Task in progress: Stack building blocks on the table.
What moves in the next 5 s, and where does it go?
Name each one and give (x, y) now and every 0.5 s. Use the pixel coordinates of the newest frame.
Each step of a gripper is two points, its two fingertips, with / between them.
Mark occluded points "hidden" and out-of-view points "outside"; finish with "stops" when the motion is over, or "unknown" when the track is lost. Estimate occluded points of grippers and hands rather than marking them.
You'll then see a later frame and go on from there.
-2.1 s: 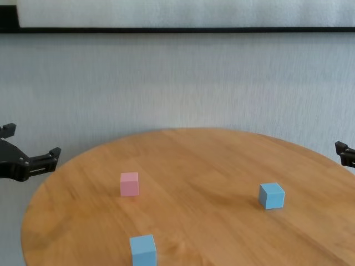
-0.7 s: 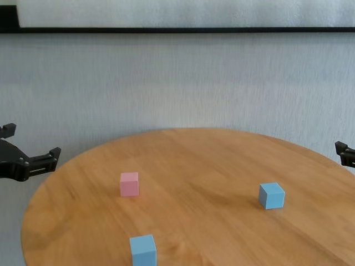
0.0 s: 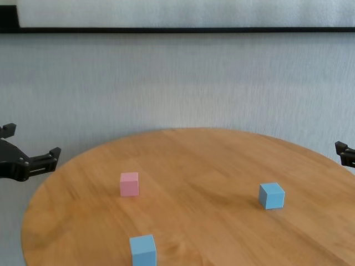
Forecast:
robot's left gripper: (14, 125)/(56, 146) (49, 147)/(85, 170) (99, 178)/(123, 213) (114, 203)/(132, 244) (122, 218)/(138, 259) (127, 214)/(144, 252) (133, 213)/(150, 250) (139, 214)/(157, 250) (139, 216)/(158, 251) (136, 223)/(155, 258) (134, 228)/(153, 263)

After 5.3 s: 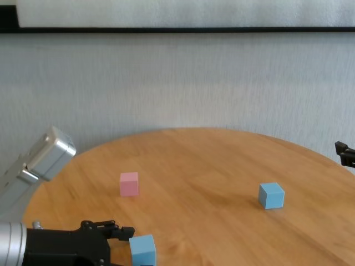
light blue cube: (143, 252) (142, 249) (141, 246) (145, 234) (164, 216) (199, 216) (218, 231) (228, 241) (229, 243) (229, 248) (229, 250)
robot's left gripper: (135, 228)/(153, 261) (139, 231)/(151, 254) (140, 233)/(148, 248) (144, 219)/(151, 233) (168, 204)/(175, 217) (200, 206)/(207, 220) (219, 218)/(226, 233) (228, 228)/(236, 243) (230, 230)/(238, 247) (227, 226)/(239, 250) (218, 209)/(236, 243)

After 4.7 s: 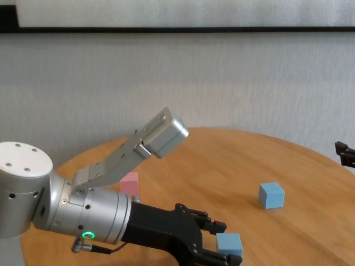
robot's left gripper: (225, 221)/(239, 250) (210, 197)/(231, 232) (182, 162)/(208, 190) (148, 132)/(179, 155) (122, 120)/(156, 139) (112, 118)/(147, 136) (109, 121)/(145, 138) stops
robot's right gripper: (334, 145)/outside (334, 145)/outside (334, 145)/outside (334, 145)/outside (334, 145)/outside (334, 145)/outside (334, 145)/outside (334, 145)/outside (334, 146)/outside (326, 151)/outside (304, 165)/(346, 156)

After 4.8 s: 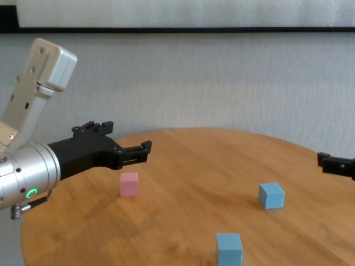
robot's right gripper: (314, 159)/outside (287, 173)/(328, 164) (262, 177)/(304, 169) (251, 181)/(293, 173) (247, 185)/(288, 178) (246, 186)/(287, 180) (245, 188)/(286, 181) (245, 191)/(286, 185) (243, 194)/(285, 188) (243, 195)/(283, 188) (248, 193)/(278, 189)

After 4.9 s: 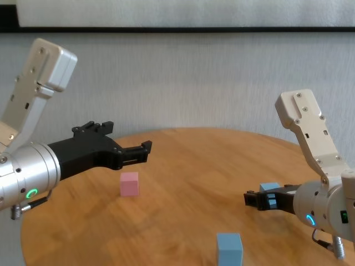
light blue cube: (272, 196) (270, 196) (268, 196) (256, 184) (242, 176) (232, 181) (228, 201) (233, 209) (237, 216) (234, 224) (230, 228)
robot's right gripper: (247, 194)/(279, 189) (253, 192)/(273, 189) (252, 190)/(267, 188) (239, 179)/(252, 175) (226, 175)/(238, 169) (219, 184)/(228, 175) (217, 201)/(224, 190) (223, 217)/(226, 202) (228, 227)/(229, 209) (226, 235)/(227, 217) (222, 239)/(223, 222)

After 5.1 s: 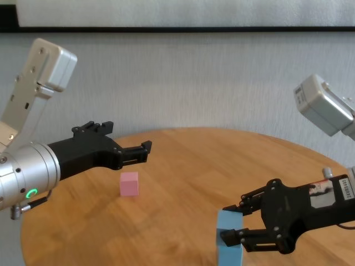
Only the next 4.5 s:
robot's right gripper: (221, 240)/(222, 223) (221, 241)/(222, 224) (222, 240)/(224, 223) (222, 240)/(223, 224) (221, 240)/(223, 224) (220, 241)/(222, 223) (219, 248)/(222, 217) (217, 250)/(222, 208) (211, 214)/(223, 174) (215, 169)/(240, 135)

